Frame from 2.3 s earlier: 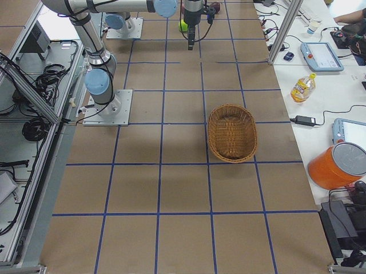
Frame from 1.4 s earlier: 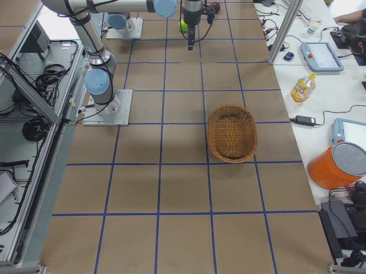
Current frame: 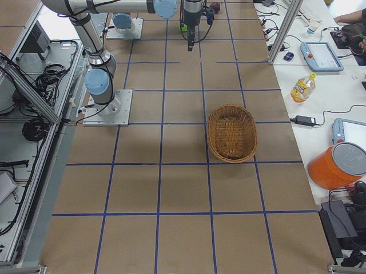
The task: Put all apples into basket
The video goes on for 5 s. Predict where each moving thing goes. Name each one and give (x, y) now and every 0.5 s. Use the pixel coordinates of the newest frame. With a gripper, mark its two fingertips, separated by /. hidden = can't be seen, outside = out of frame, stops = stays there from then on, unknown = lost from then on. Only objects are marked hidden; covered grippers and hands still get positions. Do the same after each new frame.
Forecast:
green apple: (184, 26) (185, 25) (191, 26) (196, 34) (198, 47) (200, 58) stops
robot's left gripper: (185, 18)/(183, 25) (185, 21)/(183, 28) (192, 20)/(193, 27) (198, 34)/(202, 40) (198, 51)/(202, 58) (199, 45)/(203, 53) (198, 16)/(201, 24) outside/(194, 5) outside/(186, 3) (185, 3)/(182, 10) (186, 6)/(184, 12)
robot's right gripper: (190, 40)/(190, 51) (189, 40)/(190, 51) (188, 42)/(188, 53) (188, 42)/(188, 54) (191, 42)/(191, 53) (194, 45)/(194, 56) (201, 49)/(200, 60) (203, 47)/(202, 56) (204, 47)/(202, 56) (202, 49)/(200, 58) (202, 50)/(200, 60)

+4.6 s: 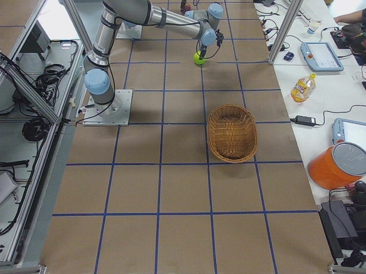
green apple: (200, 58) (200, 58) (201, 58) (216, 60) (226, 83) (229, 107) (230, 128) (231, 144) (231, 145) stops
red-yellow apple: (186, 8) (188, 7) (190, 7) (197, 12) (202, 28) (203, 41) (201, 51) (199, 58) hidden hidden hidden
robot's left gripper: (185, 4)/(182, 11) (187, 6)/(184, 12) (190, 5)/(189, 10) (196, 7)/(197, 13) (201, 26)/(203, 32) (200, 46)/(203, 52) (197, 53)/(199, 60) (206, 38)/(209, 44) (212, 9)/(214, 15) outside/(214, 1) outside/(213, 4)
robot's right gripper: (202, 49)/(200, 59) (201, 51)/(200, 61) (202, 53)/(201, 61) (217, 52)/(214, 61) (230, 78)/(228, 89) (233, 109)/(234, 121) (233, 129)/(235, 142) (232, 139)/(234, 151) (231, 137)/(233, 152) (228, 109)/(229, 123) (223, 70)/(223, 83)

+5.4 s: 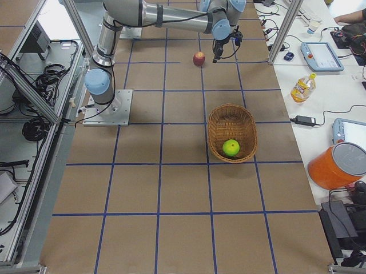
red-yellow apple: (199, 58) (199, 58) (199, 58) (201, 58) (204, 57) (208, 60) (219, 81) (229, 102) (232, 120) (230, 130) (227, 135)
robot's left gripper: (217, 3)/(215, 9) (218, 4)/(216, 9) outside/(211, 3) (206, 4)/(206, 9) (203, 15)/(202, 20) (202, 27)/(203, 33) (203, 46)/(204, 52) (201, 52)/(202, 59) (201, 39)/(203, 47) (199, 13)/(200, 21) outside/(190, 1)
robot's right gripper: (214, 52)/(214, 62) (207, 48)/(206, 57) (203, 49)/(202, 58) (200, 54)/(198, 62) (202, 55)/(200, 63) (211, 53)/(208, 61) (225, 65)/(223, 74) (232, 94)/(232, 104) (235, 116)/(236, 128) (230, 125)/(232, 136) (223, 123)/(225, 137)

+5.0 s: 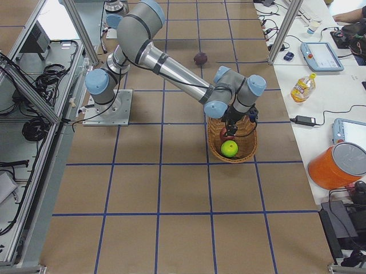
dark purple-red apple: (200, 59) (200, 59) (200, 59) (200, 59) (200, 59) (200, 59) (201, 59) (203, 58) (209, 64) (220, 81) (231, 97)
robot's left gripper: outside/(190, 1) outside stops
robot's right gripper: (223, 123)/(225, 137) (221, 96)/(223, 109) (214, 57)/(215, 68) (203, 41)/(205, 51) (200, 42)/(203, 51) (201, 48)/(204, 56) (199, 53)/(202, 61) (201, 56)/(204, 62) (210, 55)/(212, 62) (226, 65)/(228, 74) (232, 93)/(234, 103)

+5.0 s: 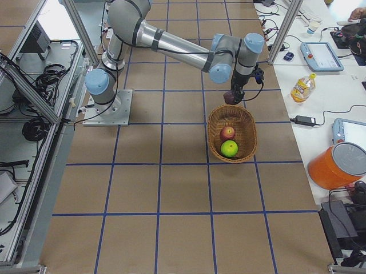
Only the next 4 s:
dark purple-red apple: (232, 97) (228, 112) (226, 115) stops
robot's right gripper: (232, 93)/(234, 104) (228, 109)/(231, 119) (228, 111)/(231, 123) (229, 106)/(232, 119) (222, 79)/(223, 92) (206, 54)/(206, 66) (189, 44)/(188, 55) (187, 42)/(187, 53) (186, 41)/(186, 52)

